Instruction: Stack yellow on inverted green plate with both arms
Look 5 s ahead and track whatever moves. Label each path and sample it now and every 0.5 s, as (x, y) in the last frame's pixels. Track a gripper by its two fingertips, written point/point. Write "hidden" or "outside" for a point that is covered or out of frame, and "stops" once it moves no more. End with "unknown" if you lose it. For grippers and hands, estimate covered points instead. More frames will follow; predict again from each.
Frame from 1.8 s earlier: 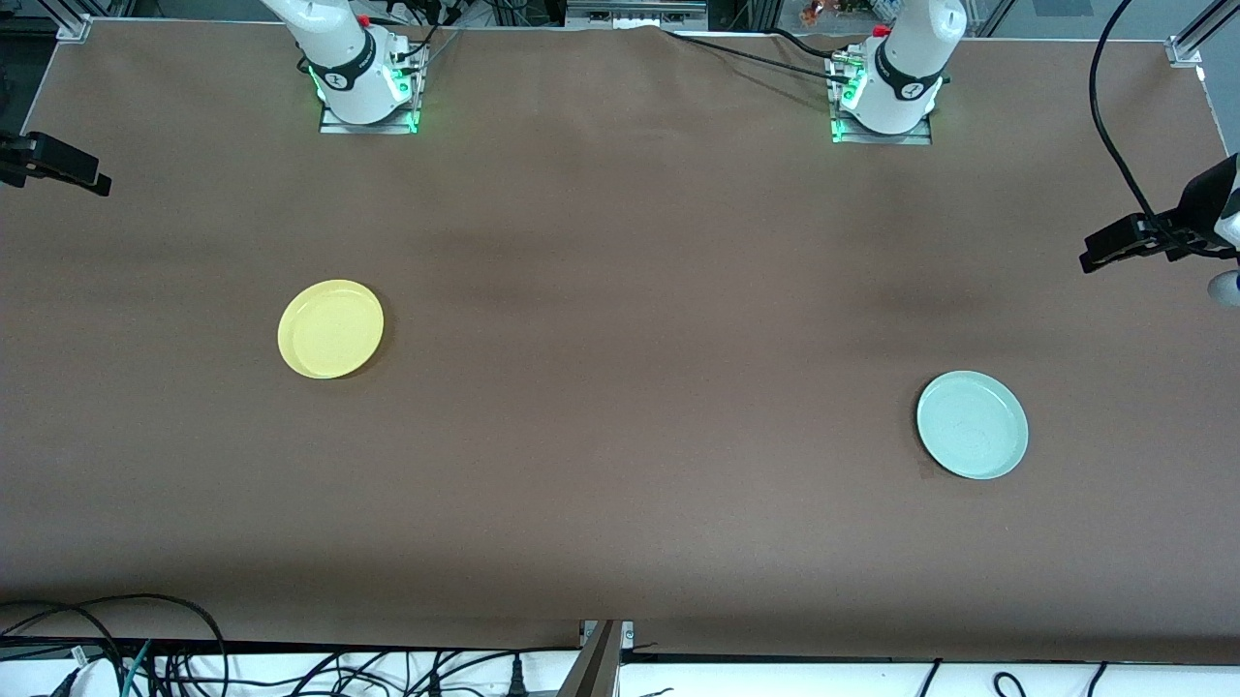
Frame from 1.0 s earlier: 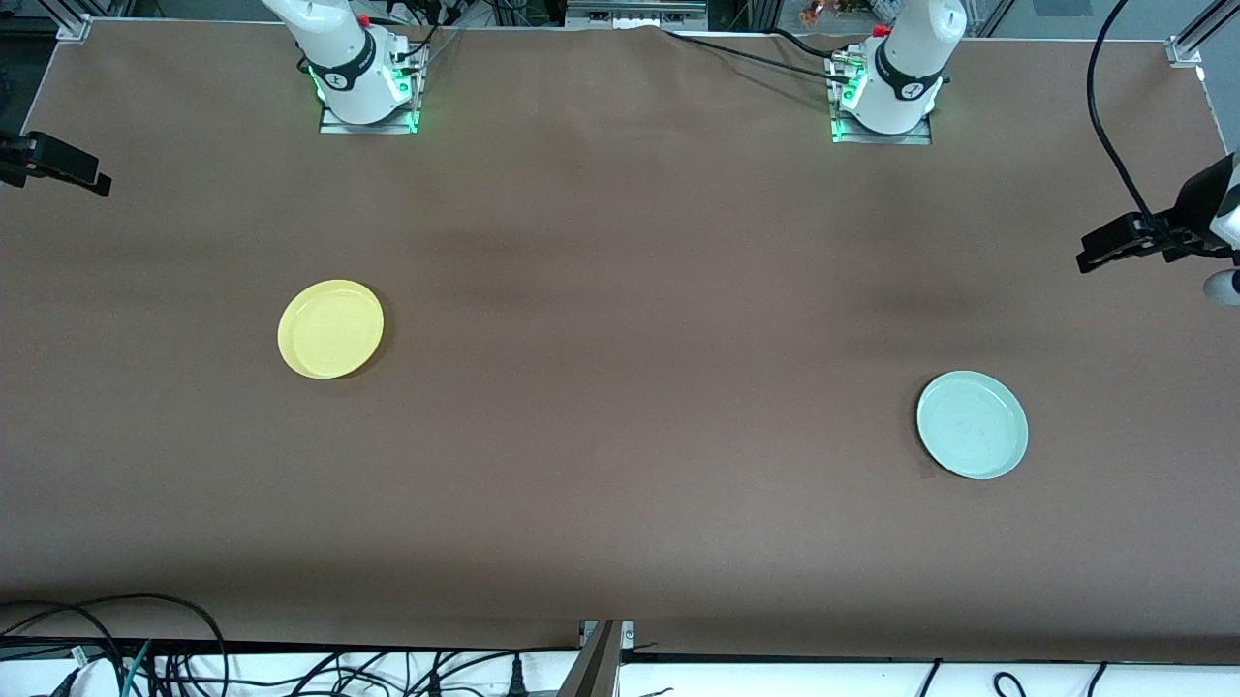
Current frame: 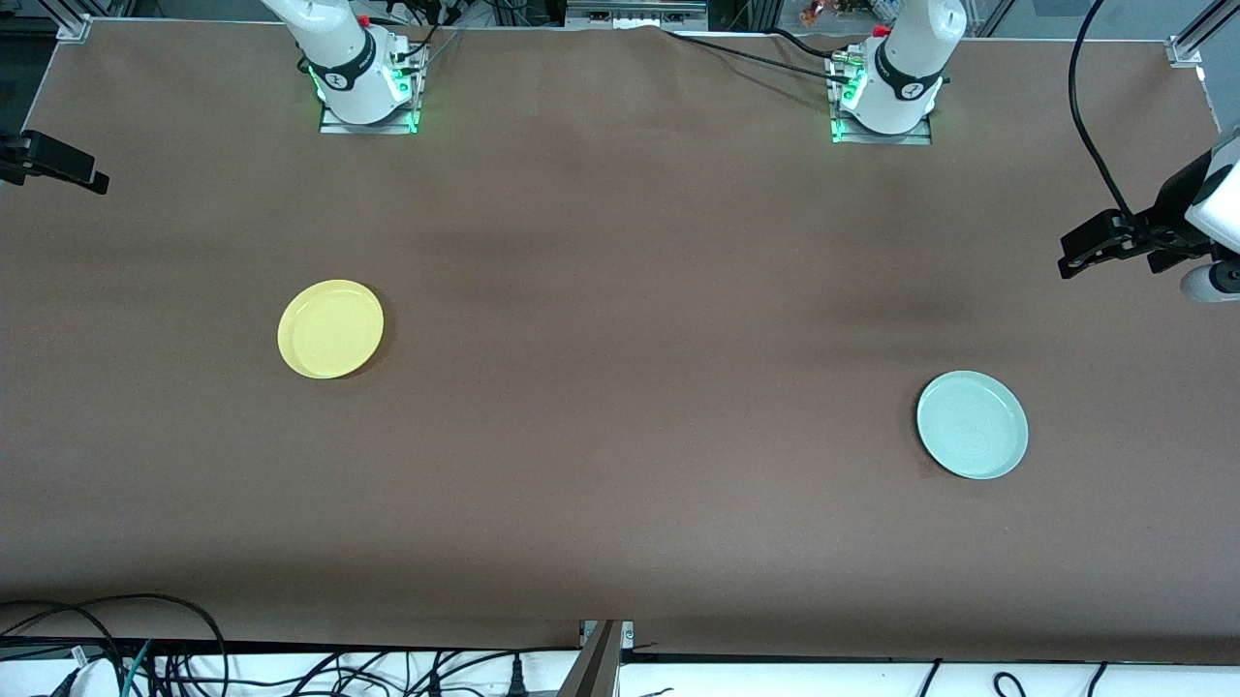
robot's left gripper: (1065, 269)/(1147, 264) (1059, 278)/(1140, 272) (1051, 286)/(1131, 281) (1059, 285)/(1140, 278) (1060, 287)/(1139, 279) (1054, 286)/(1132, 278) (1049, 280)/(1127, 273) (1039, 286)/(1114, 278) (1002, 346)/(1065, 338) (1004, 387)/(1059, 380) (1012, 400)/(1065, 394)
robot's right gripper: (27, 177)/(103, 186) (27, 177)/(103, 186) (32, 178)/(108, 186) (30, 178)/(106, 186) (30, 177)/(105, 185) (36, 192)/(111, 200) (47, 224)/(125, 230) (62, 233)/(136, 237) stops

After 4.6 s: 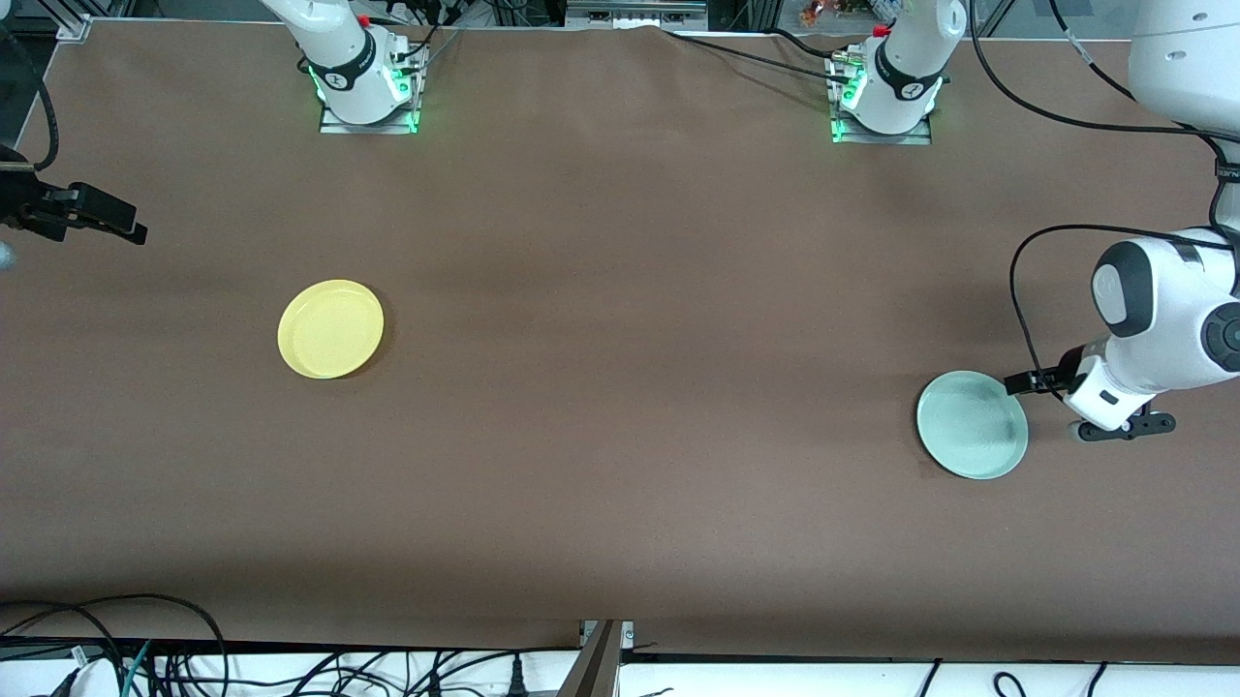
pale green plate: (973, 424) (969, 419) (966, 415) (963, 410) (959, 412) (959, 412) (959, 412) (960, 409) (960, 410) (929, 413) (880, 414)
robot's left gripper: (1010, 390)/(1064, 383) (1010, 402)/(1062, 396) (1005, 409)/(1040, 406) (1009, 414)/(1012, 414) (998, 412)/(1017, 412) (994, 410)/(1018, 411) (997, 408)/(1023, 409) (1011, 407)/(1014, 408) (1014, 408)/(1015, 408) (1022, 418)/(1024, 418) (954, 412)/(955, 412)

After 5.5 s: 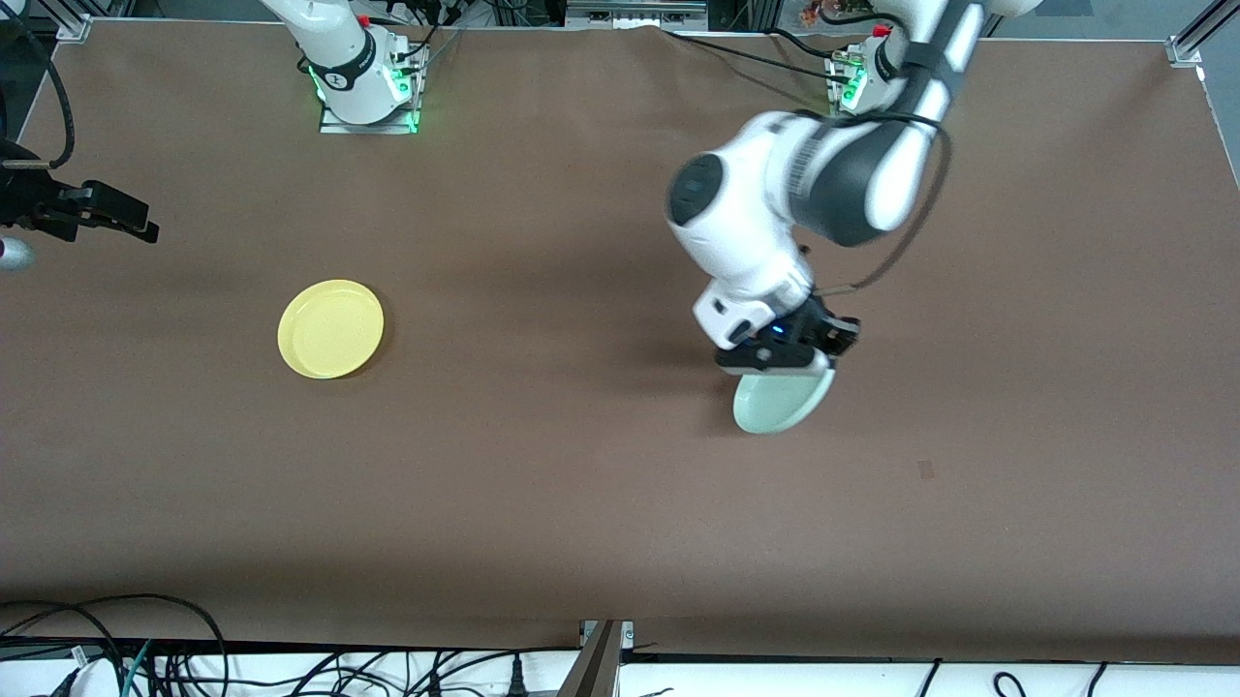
pale green plate: (785, 387) (718, 358) (689, 346) (664, 333) (655, 325) (646, 316) (626, 299) (613, 294) stops
robot's left gripper: (828, 359)/(829, 359) (742, 325)/(743, 324) (705, 312)/(705, 312) (681, 298)/(681, 298) (665, 285)/(665, 285) (652, 273)/(652, 272) (623, 248)/(627, 244) (582, 231)/(605, 213) (533, 224)/(573, 211) (541, 299)/(592, 289) (616, 351)/(678, 347)

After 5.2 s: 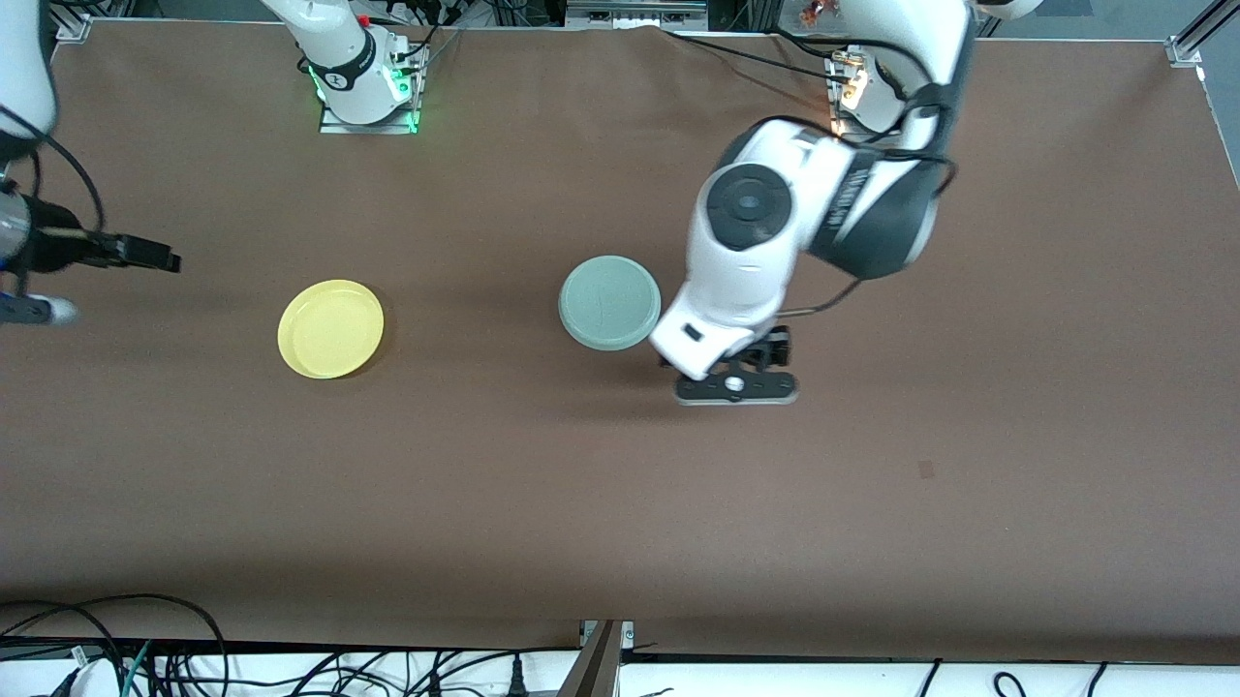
yellow plate: (331, 329) (331, 329) (331, 329) (331, 329) (333, 331) (404, 314) (495, 303) (579, 295) (606, 289) stops
robot's left gripper: (684, 369)/(751, 368) (860, 326)/(937, 330) (1027, 243)/(1107, 247) (1046, 237)/(1126, 242) (1044, 227)/(1122, 235) (1061, 223)/(1137, 230) (1068, 233)/(1149, 241) (1059, 262)/(1140, 271) stops
robot's right gripper: (107, 259)/(172, 263) (194, 322)/(248, 318) (248, 330)/(292, 326) (270, 335)/(292, 333) (284, 334)/(285, 334) (329, 328)/(330, 328) (487, 307)/(488, 306) (559, 304)/(560, 304) (556, 299)/(557, 298) (541, 307)/(563, 301) (420, 304)/(477, 294)

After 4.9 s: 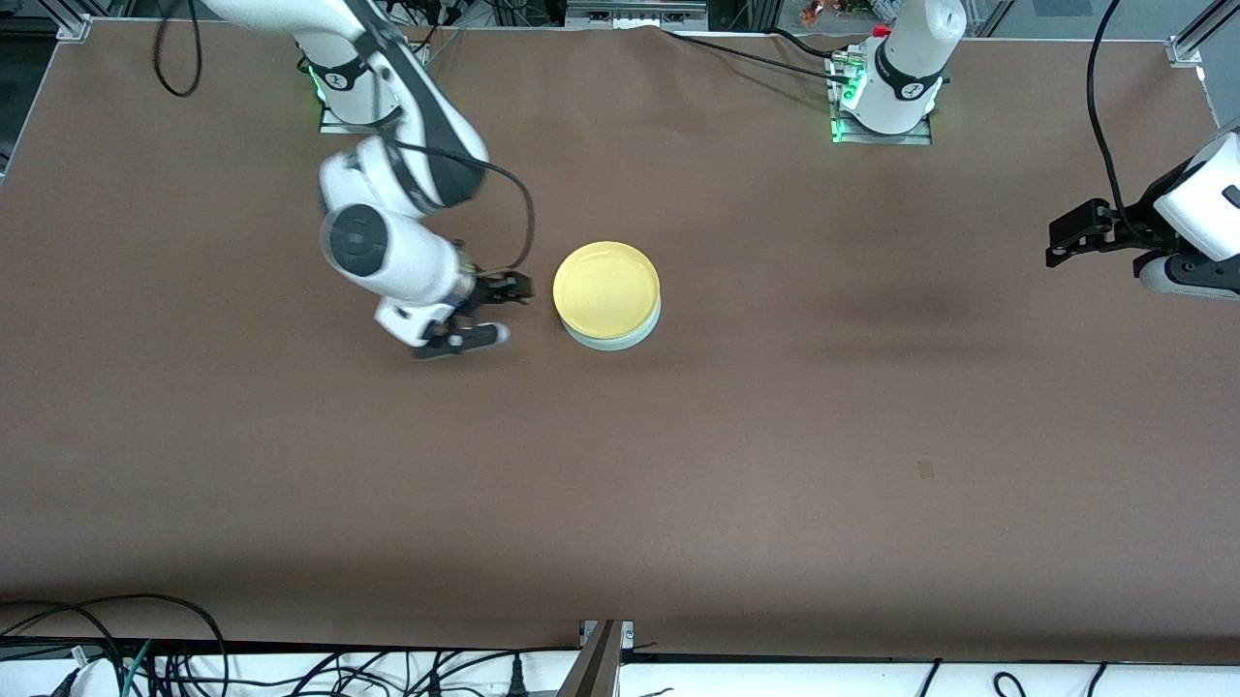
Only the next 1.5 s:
robot's right gripper: (474, 311)/(524, 300) (274, 274)/(345, 271) (159, 274)/(237, 276) (100, 251)/(178, 252)

